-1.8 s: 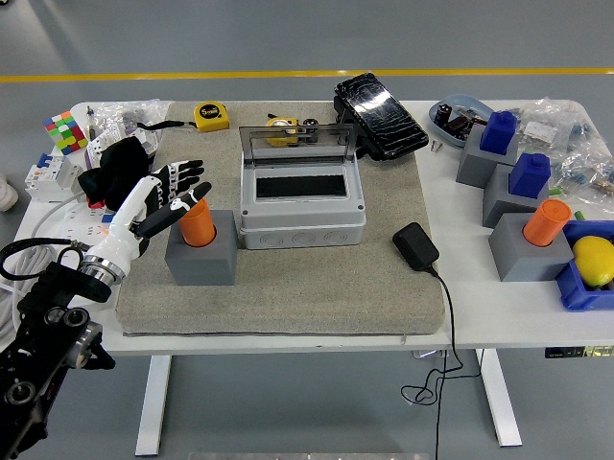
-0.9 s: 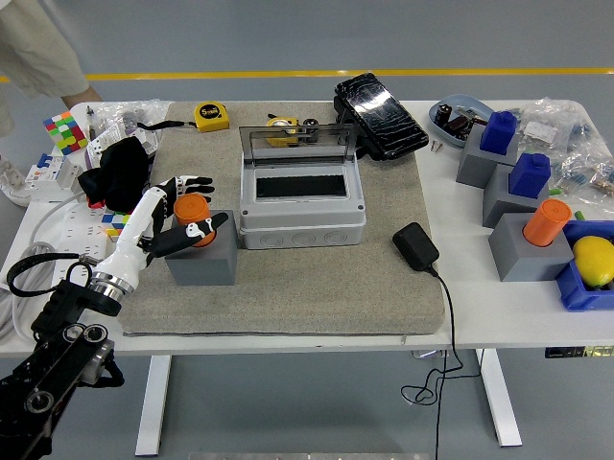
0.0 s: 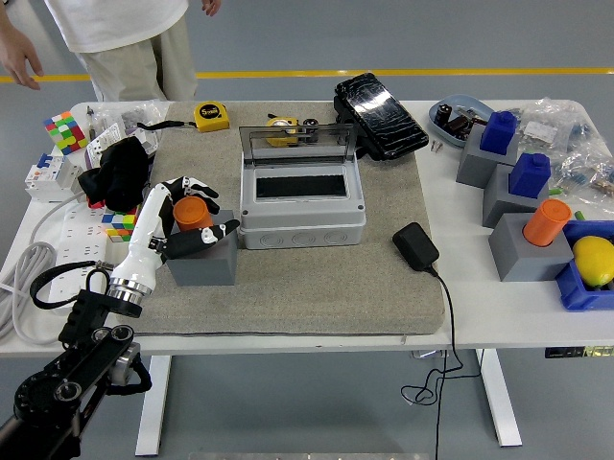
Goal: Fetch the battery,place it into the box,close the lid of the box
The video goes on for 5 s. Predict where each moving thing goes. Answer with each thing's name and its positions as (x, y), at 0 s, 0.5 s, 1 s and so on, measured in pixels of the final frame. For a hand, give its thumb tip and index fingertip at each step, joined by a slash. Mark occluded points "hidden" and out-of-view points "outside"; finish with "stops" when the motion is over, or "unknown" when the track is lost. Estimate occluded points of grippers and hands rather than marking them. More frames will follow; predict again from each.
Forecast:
orange cylindrical battery: (195, 220) (196, 219) (210, 207) (284, 184) (321, 180) (317, 176) (304, 182) (298, 186) stops
white and black robot hand: (239, 222)/(218, 195) (247, 211)/(217, 206) (263, 201)/(234, 196) (330, 203)/(311, 168) (356, 210)/(348, 174) (347, 205)/(345, 162) (346, 206)/(352, 150) (362, 206)/(369, 143) (365, 203)/(361, 140) (325, 211)/(315, 156) (298, 224)/(286, 177)
human hand on the left: (41, 75)/(38, 88) (57, 81)/(55, 93) (133, 56)/(129, 62) (147, 54)/(144, 59) (150, 58)/(147, 64) (153, 62)/(149, 69) (151, 63)/(147, 70) (149, 65)/(145, 72) stops
human hand on the right: (203, 9)/(208, 14) (291, 44)/(295, 51) (334, 64)/(340, 74) (300, 100)/(307, 118) (287, 122)/(296, 142) (285, 125)/(296, 146) stops

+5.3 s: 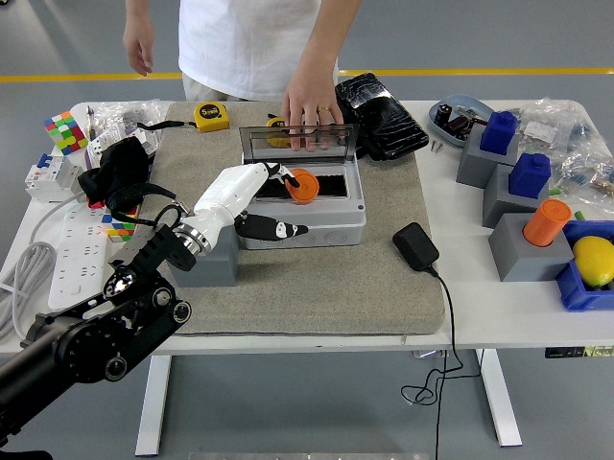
orange cylindrical battery: (302, 186) (321, 183) (323, 192) stops
transparent box lid: (298, 144) (298, 144) (298, 144) (298, 144) (299, 146) (300, 149) (301, 178) stops
white and black robot hand: (308, 229)/(297, 185) (386, 244)/(378, 196) (380, 206)/(367, 153) (352, 165)/(336, 111) (340, 162)/(321, 107) (341, 180)/(315, 129) (338, 225)/(326, 174) (314, 222)/(297, 172) (257, 195)/(234, 156) (205, 170)/(177, 139) (176, 153)/(148, 126)
human hand on the left: (151, 68)/(148, 75) (151, 68)/(148, 75) (153, 69)/(149, 76) (154, 69)/(150, 76) (155, 69)/(151, 76) (155, 69)/(152, 77) (161, 55)/(158, 62) (166, 34)/(162, 42) outside outside outside
human hand on the right: (285, 126)/(296, 149) (285, 126)/(295, 149) (285, 126)/(295, 149) (283, 125)/(293, 149) (283, 125)/(293, 149) (282, 125)/(293, 150) (283, 126)/(292, 150) (195, 87)/(202, 107) (69, 28)/(67, 41) outside outside

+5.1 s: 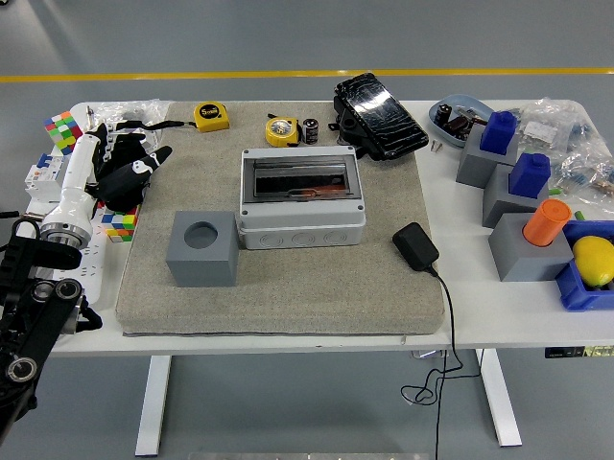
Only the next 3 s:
white and black robot hand: (171, 149)/(142, 124) (169, 149)/(140, 123) (170, 152)/(141, 128) (172, 155)/(144, 130) (175, 148)/(147, 121) (185, 136)/(157, 108) (198, 136)/(171, 106)

